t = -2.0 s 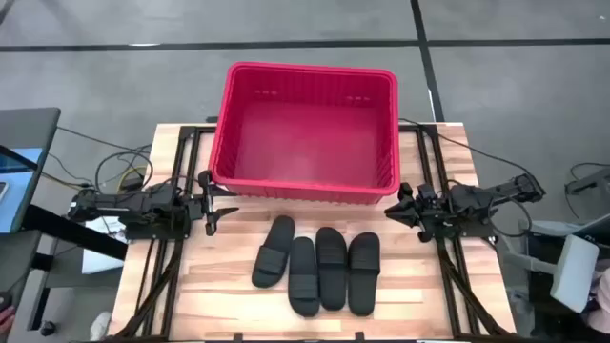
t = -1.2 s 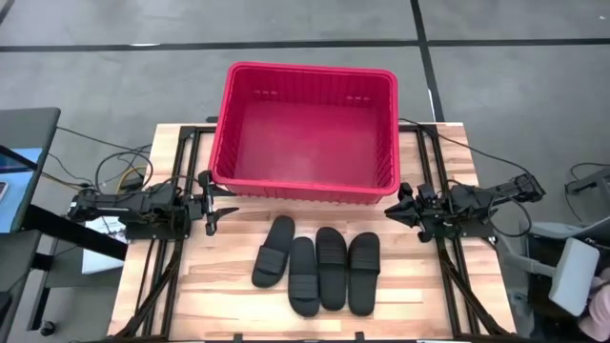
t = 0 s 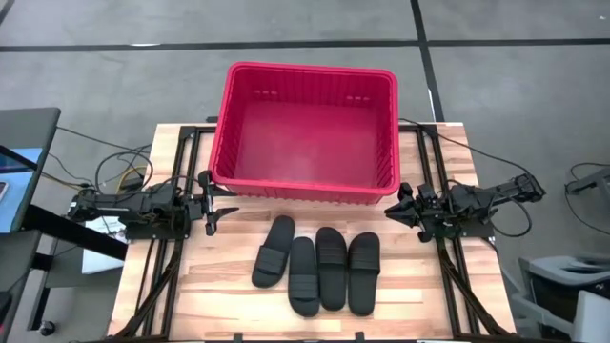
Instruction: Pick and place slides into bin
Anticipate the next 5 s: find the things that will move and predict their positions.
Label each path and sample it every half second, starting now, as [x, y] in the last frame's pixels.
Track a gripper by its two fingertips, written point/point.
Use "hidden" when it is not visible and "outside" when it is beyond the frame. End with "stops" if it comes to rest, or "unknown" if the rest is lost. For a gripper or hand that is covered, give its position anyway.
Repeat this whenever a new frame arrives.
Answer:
robot's left gripper: [238, 197]/[239, 209] [237, 202]/[237, 214] [216, 187]/[210, 199] [207, 183]/[199, 194] [200, 178]/[192, 189] [201, 180]/[190, 189] [202, 186]/[191, 194] [207, 190]/[196, 198] [208, 188]/[197, 197] [213, 191]/[204, 200] [213, 191]/[204, 200]
robot's right gripper: [385, 215]/[384, 213] [385, 215]/[384, 213] [386, 214]/[385, 211] [403, 198]/[400, 196] [414, 222]/[411, 218] [406, 278]/[405, 275] [376, 283]/[382, 275] [379, 273]/[385, 266] [374, 277]/[380, 270] [375, 273]/[380, 267] [368, 268]/[372, 261]

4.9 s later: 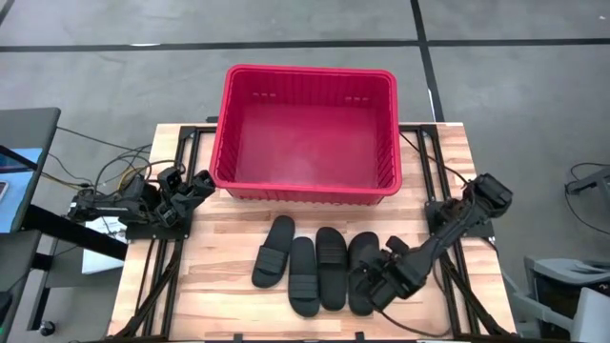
robot's right gripper: [369, 268]/[373, 262] [370, 272]/[373, 265] [367, 270]/[369, 263] [366, 271]/[368, 263] [363, 273]/[365, 266] [368, 268]/[371, 261] [365, 263]/[366, 261] [374, 265]/[374, 265] [375, 272]/[375, 272] [371, 270]/[375, 262] [373, 264]/[380, 251]

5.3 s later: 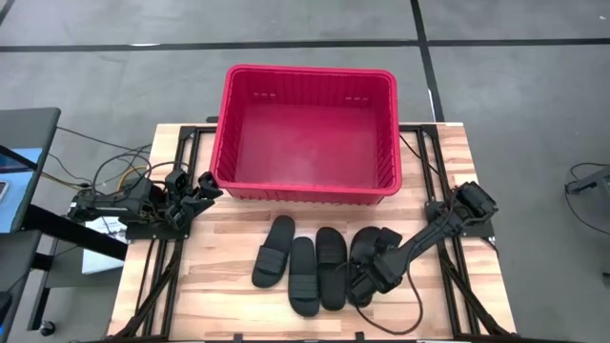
black slide sandal: [365, 267] [365, 259] [363, 274] [356, 274] [320, 194] [332, 148] [336, 124] [331, 135] stops
robot's right gripper: [372, 260]/[378, 248] [377, 250]/[378, 250] [388, 265]/[388, 265] [365, 254]/[365, 254] [332, 176]/[332, 176] [352, 108]/[352, 108] [347, 118]/[347, 118] [341, 129]/[341, 129] [341, 127]/[341, 127] stops

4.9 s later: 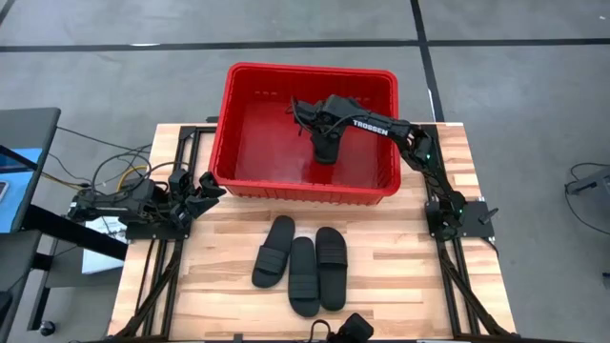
black slide sandal: [328, 133] [328, 133] [328, 133] [335, 139] [339, 142] stops
robot's right gripper: [339, 124]/[341, 123] [339, 124]/[341, 123] [337, 125]/[339, 123] [338, 125]/[341, 121] [337, 128]/[343, 122] [348, 134]/[348, 134] [349, 138]/[349, 138] [351, 144]/[351, 144] [337, 140]/[337, 140] [360, 137]/[360, 137] [358, 141]/[358, 141]

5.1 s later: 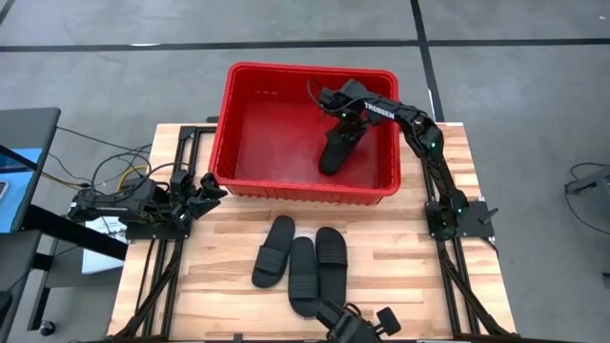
black slide sandal: [342, 146] [336, 143] [328, 141] stops
robot's right gripper: [356, 141]/[356, 141] [342, 137]/[342, 137] [331, 124]/[331, 124] [327, 123]/[327, 123] [328, 142]/[328, 142] [338, 147]/[338, 147] [344, 137]/[344, 137] [328, 136]/[328, 136] [327, 130]/[327, 130] [336, 140]/[336, 140] [338, 138]/[338, 138]

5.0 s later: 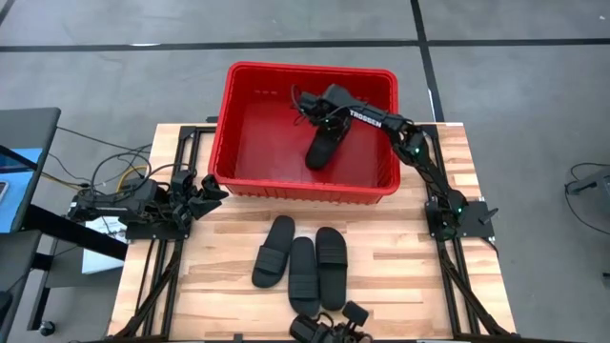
robot's left gripper: [228, 195]/[222, 203] [228, 195]/[222, 203] [228, 195]/[221, 203] [228, 195]/[221, 203] [228, 195]/[222, 203] [229, 197]/[222, 205] [229, 197]/[222, 205] [226, 191]/[220, 200] [221, 199]/[213, 209] [215, 192]/[209, 204] [218, 193]/[212, 206]
robot's right gripper: [338, 138]/[338, 138] [342, 133]/[342, 133] [336, 139]/[336, 139] [305, 132]/[305, 132] [317, 131]/[317, 131] [337, 138]/[337, 138] [317, 134]/[317, 134] [304, 130]/[304, 130] [327, 195]/[327, 195] [334, 239]/[336, 237] [337, 272]/[343, 258]

